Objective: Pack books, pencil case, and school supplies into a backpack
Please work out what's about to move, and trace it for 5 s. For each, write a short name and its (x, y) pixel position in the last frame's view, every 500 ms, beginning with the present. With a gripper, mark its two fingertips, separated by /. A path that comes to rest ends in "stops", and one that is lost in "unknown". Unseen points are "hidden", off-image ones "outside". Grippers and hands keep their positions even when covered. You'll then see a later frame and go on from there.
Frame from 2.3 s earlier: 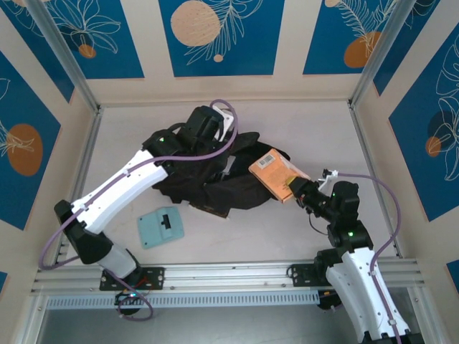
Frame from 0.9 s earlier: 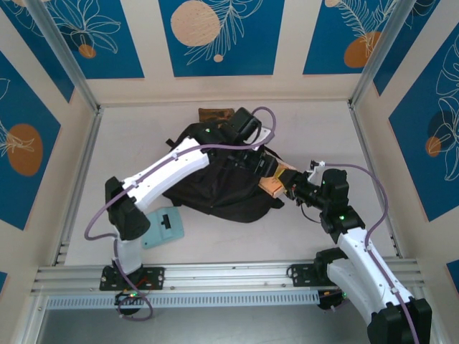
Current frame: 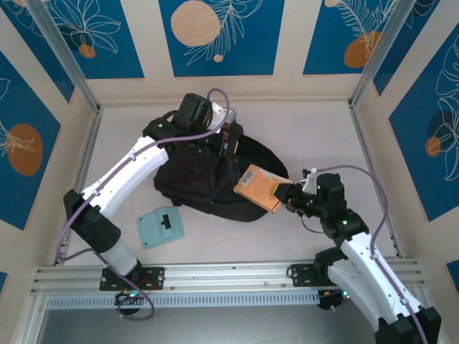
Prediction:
black backpack: (219, 171) (217, 170) (216, 169) (211, 165) (202, 155) (190, 155) (191, 158) stops
robot's left gripper: (223, 137)/(224, 137) (216, 132)/(216, 132) (214, 130)/(215, 130) (208, 124)/(208, 124) (164, 108)/(164, 108) (156, 112)/(156, 112) (170, 121)/(170, 121) (148, 141)/(170, 133) (117, 209)/(142, 194) (113, 233)/(130, 212) (122, 228)/(140, 209)
robot's right gripper: (276, 185)/(279, 187) (261, 175)/(264, 178) (236, 158)/(238, 161) (200, 149)/(205, 156) (182, 127)/(197, 135) (205, 124)/(225, 129) (222, 153)/(238, 155) (226, 177)/(242, 175) (234, 189)/(250, 187) (237, 196)/(254, 193) (228, 205)/(243, 202)

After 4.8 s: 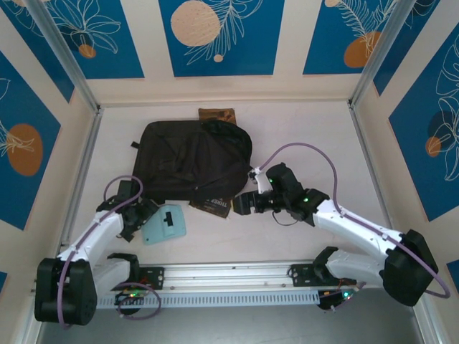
light blue calculator: (164, 224) (178, 227) (187, 229) (192, 230) (204, 233) (217, 237) (222, 238) (224, 237) (225, 234) (229, 231) (233, 227)
robot's left gripper: (119, 230)/(136, 210) (134, 223)/(153, 208) (155, 222)/(174, 208) (158, 222)/(177, 209) (180, 222)/(198, 211) (190, 226)/(208, 216) (193, 227)/(211, 216) (202, 208)/(220, 197) (208, 200)/(226, 190) (201, 207)/(221, 203) (205, 214)/(225, 211)
robot's right gripper: (234, 198)/(250, 195) (209, 213)/(223, 210) (206, 218)/(223, 214) (214, 219)/(231, 220) (217, 216)/(233, 220) (226, 217)/(242, 222) (229, 217)/(244, 223) (229, 193)/(244, 201) (244, 187)/(258, 194) (242, 236)/(257, 242) (239, 221)/(253, 231)

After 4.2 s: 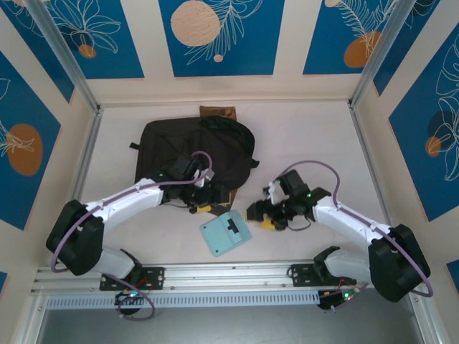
light blue calculator: (226, 233) (230, 229) (235, 225) (239, 222) (243, 221) (249, 218) (254, 211) (257, 192) (259, 170) (266, 166) (274, 173)
robot's left gripper: (201, 200)/(221, 194) (204, 212)/(224, 209) (209, 212)/(229, 209) (215, 211)/(234, 206) (220, 208)/(235, 204) (227, 211)/(232, 209) (235, 205)/(238, 204) (238, 173)/(240, 172) (239, 155)/(241, 154) (241, 158)/(244, 155) (214, 143)/(232, 139)
robot's right gripper: (248, 216)/(263, 221) (236, 233)/(251, 241) (244, 206)/(256, 217) (249, 199)/(260, 210) (256, 210)/(267, 217) (256, 207)/(266, 214) (263, 204)/(275, 213) (275, 180)/(280, 192) (275, 163)/(274, 171) (276, 162)/(276, 164) (286, 170)/(287, 172)

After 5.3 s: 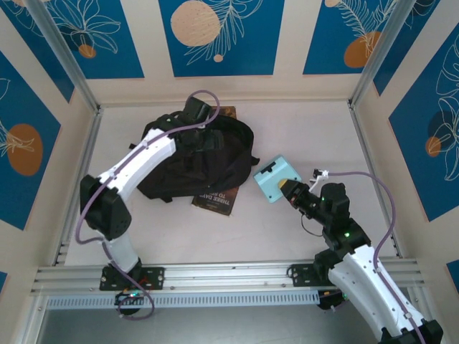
black backpack: (194, 157) (195, 157) (195, 157) (196, 166) (199, 171) (202, 172) (203, 173) (203, 173) (203, 176) (203, 180) (203, 184)
light blue calculator: (278, 178) (278, 176) (278, 173) (272, 161) (264, 159) (254, 163) (250, 162) (249, 164) (242, 169) (228, 175) (215, 180)
robot's left gripper: (182, 138)/(202, 135) (174, 141)/(191, 140) (187, 144)/(187, 144) (173, 143)/(174, 143) (177, 141)/(177, 141) (176, 143)/(185, 138) (184, 133)/(204, 129) (217, 137)/(224, 136) (208, 139)/(208, 139) (193, 150)/(194, 150) (185, 147)/(186, 147)
robot's right gripper: (286, 177)/(288, 179) (289, 181)/(290, 183) (287, 171)/(288, 173) (280, 153)/(282, 155) (278, 159)/(280, 160) (261, 158)/(262, 160) (258, 156)/(259, 158) (254, 160)/(255, 161) (264, 170)/(266, 171) (252, 182)/(254, 183) (229, 176)/(230, 177)

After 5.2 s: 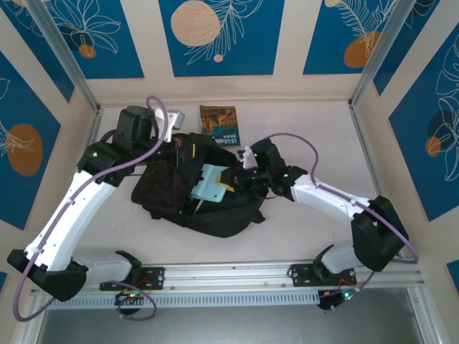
black backpack: (203, 186) (194, 183) (185, 181) (173, 181) (158, 185) (158, 179) (160, 177) stops
orange book: hidden hidden hidden (173, 177) (157, 178) (159, 171) (163, 168) (167, 170) (168, 171) (169, 171) hidden
light blue calculator: (209, 183) (192, 181) (175, 179) (157, 177) (141, 177) (145, 168) hidden hidden hidden hidden hidden
dark red Three Days to See book: hidden hidden hidden (223, 196) (223, 196) (223, 196) (223, 196) (223, 196) (222, 203) (221, 210) (221, 210)
robot's left gripper: (178, 139)/(179, 139) (174, 130)/(175, 130) (156, 122)/(157, 122) (105, 133)/(106, 133) (92, 137)/(93, 136) (102, 125)/(103, 124) (99, 125)/(100, 125) (122, 132)/(122, 132) (128, 135)/(129, 135) (135, 135)/(147, 129) (174, 174)/(188, 175)
robot's right gripper: (219, 175)/(221, 177) (180, 166)/(183, 168) (160, 159)/(173, 167) (177, 148)/(196, 151) (212, 144)/(229, 148) (238, 162)/(253, 168) (240, 167)/(253, 173) (233, 152)/(245, 157) (238, 179)/(248, 182) (249, 185)/(261, 188) (245, 183)/(256, 187)

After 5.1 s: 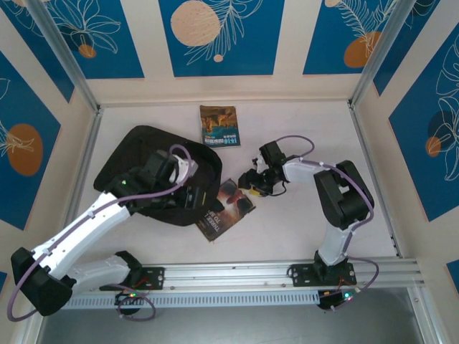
dark red Three Days to See book: (221, 210) (220, 211) (219, 214) (217, 216) (238, 198) (259, 180) (269, 164) (263, 153) (254, 151) (231, 144) (230, 149)
robot's left gripper: (179, 184)/(191, 186) (190, 219)/(196, 222) (193, 225)/(194, 226) (190, 224)/(194, 226) (203, 189)/(222, 194) (209, 168)/(231, 162) (219, 170)/(235, 155) (226, 152)/(234, 143) (221, 137)/(222, 136) (202, 131)/(203, 129) (201, 134)/(202, 133)
robot's right gripper: (243, 185)/(253, 189) (238, 189)/(248, 193) (236, 197)/(245, 201) (244, 204)/(244, 204) (283, 193)/(283, 193) (296, 183)/(296, 184) (297, 163)/(297, 163) (287, 159)/(287, 159) (280, 166)/(279, 170) (267, 158)/(266, 180) (247, 149)/(245, 165)

